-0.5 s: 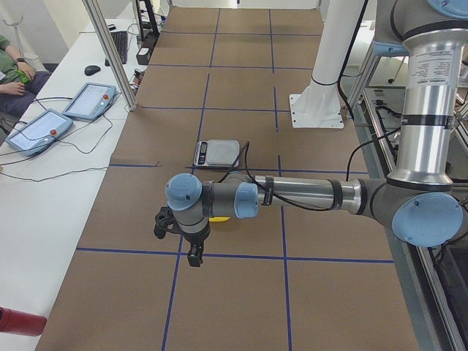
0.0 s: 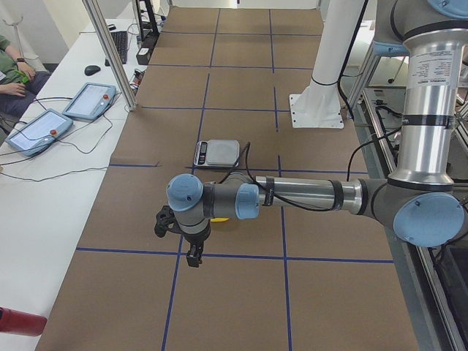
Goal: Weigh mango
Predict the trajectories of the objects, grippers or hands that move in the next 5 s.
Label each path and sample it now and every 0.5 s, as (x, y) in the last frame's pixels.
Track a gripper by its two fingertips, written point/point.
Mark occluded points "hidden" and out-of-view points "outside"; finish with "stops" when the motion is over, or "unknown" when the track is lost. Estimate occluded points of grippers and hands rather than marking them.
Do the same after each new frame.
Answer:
yellow mango: (219, 214) (219, 214) (219, 214) (219, 214) (219, 214) (219, 214) (219, 205) (221, 187) (219, 165) (216, 141) (216, 143)
black robot gripper: (193, 267)/(197, 263) (195, 251)/(199, 245) (198, 236)/(201, 227) (202, 228)/(205, 218) (208, 226)/(210, 216) (214, 225)/(216, 214) (218, 215)/(219, 204) (219, 198)/(220, 187) (217, 174)/(218, 164) (214, 149)/(216, 140) (214, 150)/(216, 142)

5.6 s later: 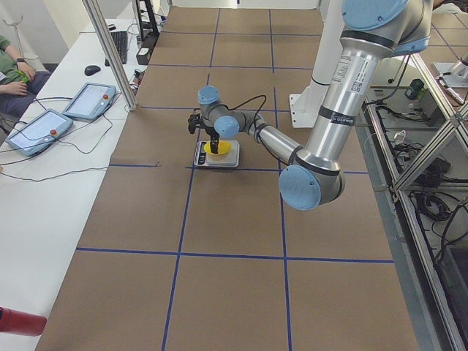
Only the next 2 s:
black robot gripper: (214, 154)/(216, 146) (194, 162)/(197, 155) (184, 185)/(188, 179) (180, 216)/(184, 212) (177, 248)/(181, 244)

